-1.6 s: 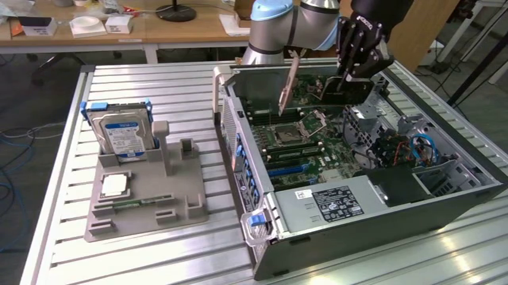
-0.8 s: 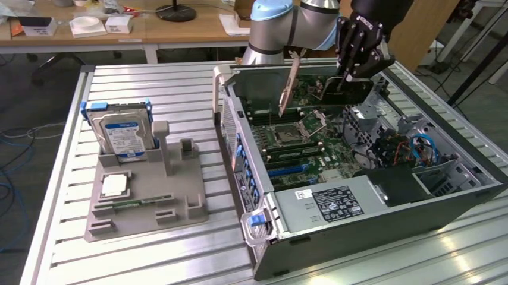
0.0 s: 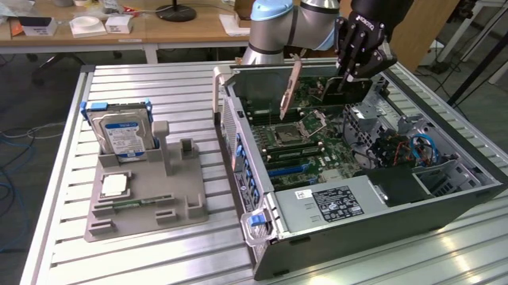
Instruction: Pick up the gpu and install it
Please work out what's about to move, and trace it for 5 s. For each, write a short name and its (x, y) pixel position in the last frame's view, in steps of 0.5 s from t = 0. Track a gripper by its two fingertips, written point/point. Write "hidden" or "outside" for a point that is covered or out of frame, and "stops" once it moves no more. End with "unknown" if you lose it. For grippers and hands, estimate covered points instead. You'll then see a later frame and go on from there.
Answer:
graphics card with metal bracket: (327, 90) (326, 92) (326, 94) (325, 96) (324, 99) (321, 105) (320, 109) (318, 113) (317, 117) (315, 121) (314, 124)
gripper: (338, 85)/(342, 90) (338, 85)/(342, 90) (338, 85)/(342, 91) (336, 89)/(341, 94) (335, 93)/(339, 99) (333, 97)/(337, 103) (331, 102)/(335, 108) (329, 107)/(333, 113) (327, 111)/(331, 116) (326, 114)/(329, 120) (324, 118)/(327, 123)

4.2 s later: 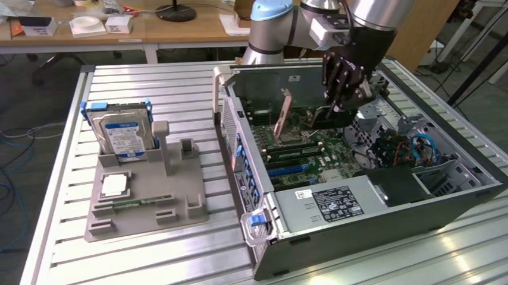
graphics card with metal bracket: (316, 119) (314, 122) (313, 126) (311, 129) (310, 133) (308, 136) (307, 139) (305, 142) (304, 145) stops
gripper: (327, 112)/(330, 118) (325, 116)/(329, 121) (323, 119)/(327, 125) (321, 123)/(325, 128) (319, 126)/(323, 132) (317, 129)/(321, 135) (316, 132)/(319, 138) (314, 135)/(317, 141) (312, 138)/(316, 144) stops

